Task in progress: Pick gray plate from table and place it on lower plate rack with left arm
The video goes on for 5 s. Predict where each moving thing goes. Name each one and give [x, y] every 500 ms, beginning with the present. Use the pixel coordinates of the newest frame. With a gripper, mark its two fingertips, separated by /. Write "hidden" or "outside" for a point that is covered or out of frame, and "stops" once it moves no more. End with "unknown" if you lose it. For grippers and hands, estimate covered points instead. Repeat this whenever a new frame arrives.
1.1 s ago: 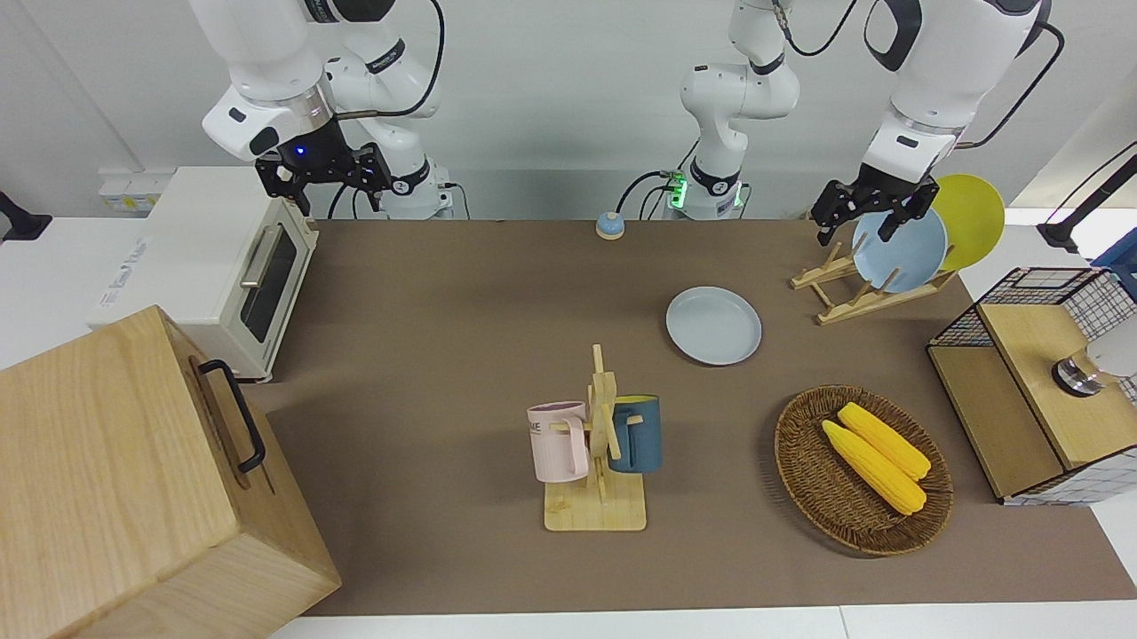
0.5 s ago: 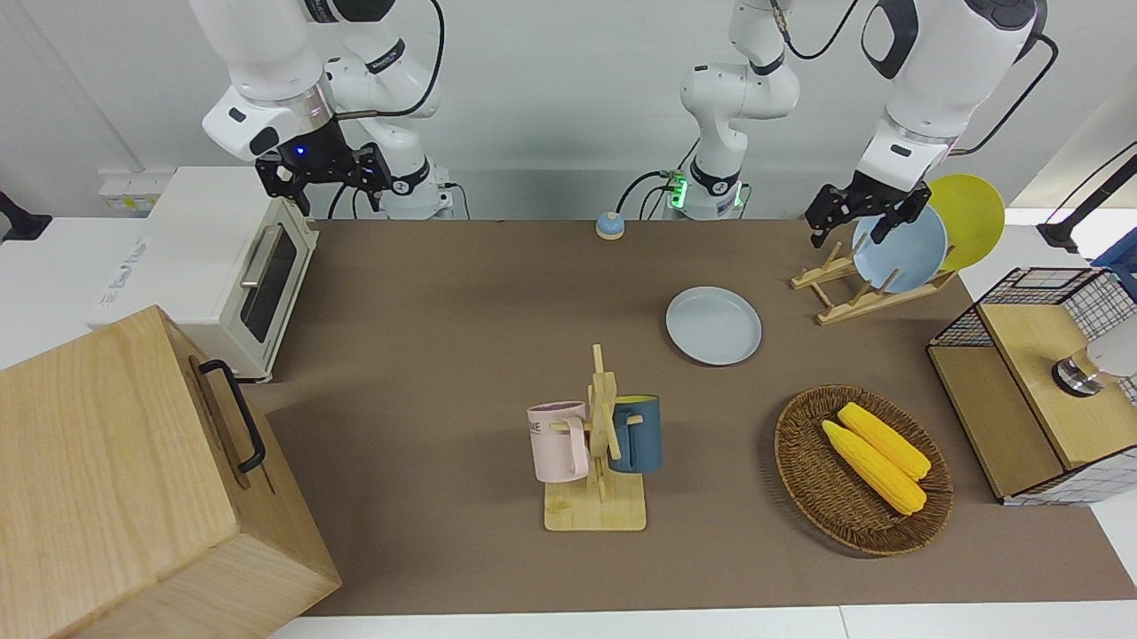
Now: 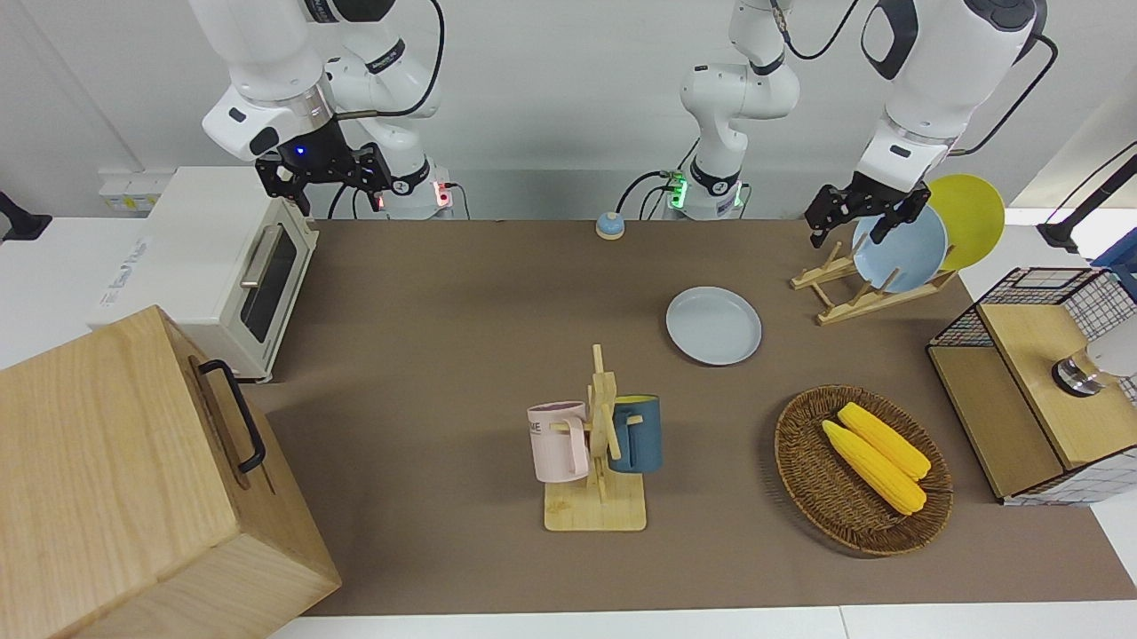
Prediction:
gray plate: [714, 325] [714, 325] [714, 325] [714, 325] [714, 325] [714, 325] [711, 326] [712, 323] [720, 314] [737, 284] [765, 257]
robot's left gripper: [818, 244]/[873, 239] [796, 259]/[847, 254] [769, 290]/[815, 285] [754, 313]/[796, 305] [745, 318]/[785, 311] [736, 323]/[769, 317] [748, 322]/[751, 322] [748, 322]/[750, 322] [757, 311]/[759, 311] [786, 265]/[788, 265] [811, 235]/[813, 235]

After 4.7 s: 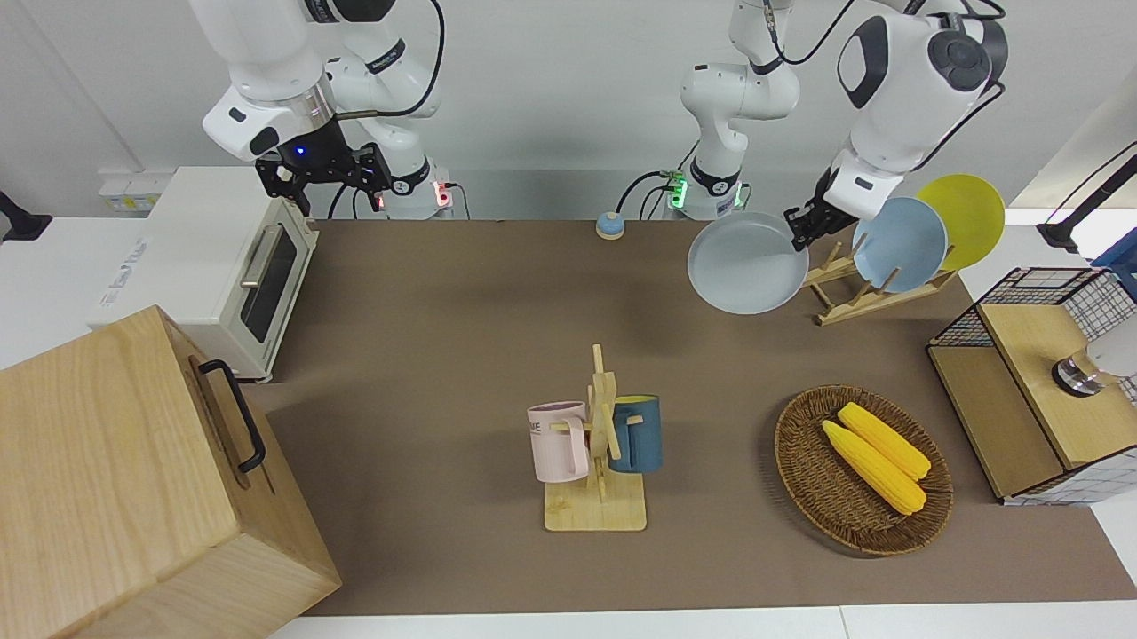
gray plate: [748, 263] [781, 251] [826, 238] [866, 229] [872, 241] [859, 264] [852, 272] stops
robot's left gripper: [798, 247]/[799, 246] [832, 229]/[834, 229] [880, 205]/[882, 204] [924, 182]/[926, 181] [910, 199]/[912, 198] [891, 227]/[893, 226] [882, 237]/[883, 235] [869, 247]/[894, 227] [860, 252]/[904, 220] [832, 252]/[880, 223] [788, 260]/[837, 243]

